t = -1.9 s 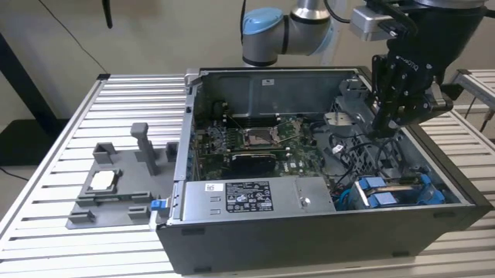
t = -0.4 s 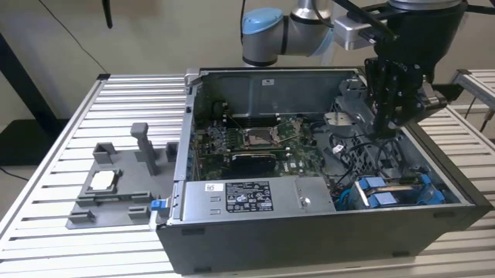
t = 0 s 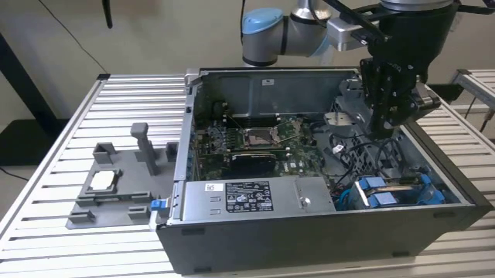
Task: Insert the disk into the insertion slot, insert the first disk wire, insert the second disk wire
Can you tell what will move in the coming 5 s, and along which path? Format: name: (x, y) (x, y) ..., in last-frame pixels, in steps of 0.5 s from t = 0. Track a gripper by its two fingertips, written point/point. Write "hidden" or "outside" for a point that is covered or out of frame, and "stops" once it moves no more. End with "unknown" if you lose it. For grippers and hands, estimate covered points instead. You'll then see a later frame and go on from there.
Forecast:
gripper: (374, 130)/(380, 137) (370, 131)/(375, 138) (369, 131)/(375, 137) (374, 136)/(377, 139) (375, 139)/(376, 139) (367, 136)/(374, 142) (367, 131)/(376, 139) (366, 129)/(374, 136) (363, 130)/(371, 137) stops

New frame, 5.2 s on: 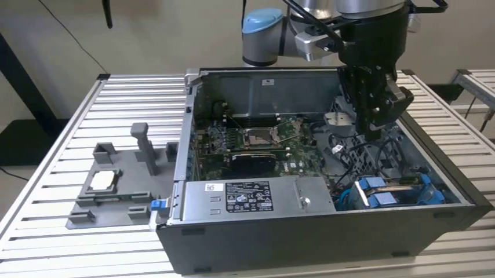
black disk cable with white tag: (350, 151) (350, 151) (350, 150) (351, 150) (353, 149) (358, 148) (362, 149) (365, 149) stops
gripper: (363, 132)/(371, 140) (363, 132)/(372, 139) (366, 134)/(370, 138) (367, 135)/(370, 137) (373, 137)/(375, 139) (382, 141)/(384, 144) (390, 148)/(392, 151) (394, 155)/(397, 157) (397, 159)/(400, 162) (397, 160)/(400, 163) (392, 155)/(395, 157)

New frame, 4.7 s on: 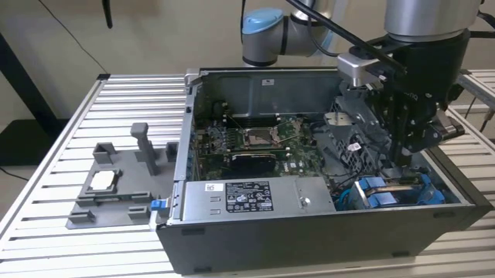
gripper: (396, 159)/(399, 161) (391, 153)/(393, 155) (388, 150)/(391, 153) (389, 154)/(392, 157) (391, 160)/(393, 163) (389, 161)/(391, 164) (390, 160)/(393, 163) (396, 164)/(398, 167) (398, 167)/(400, 170) (396, 170)/(399, 173) (395, 172)/(397, 175)

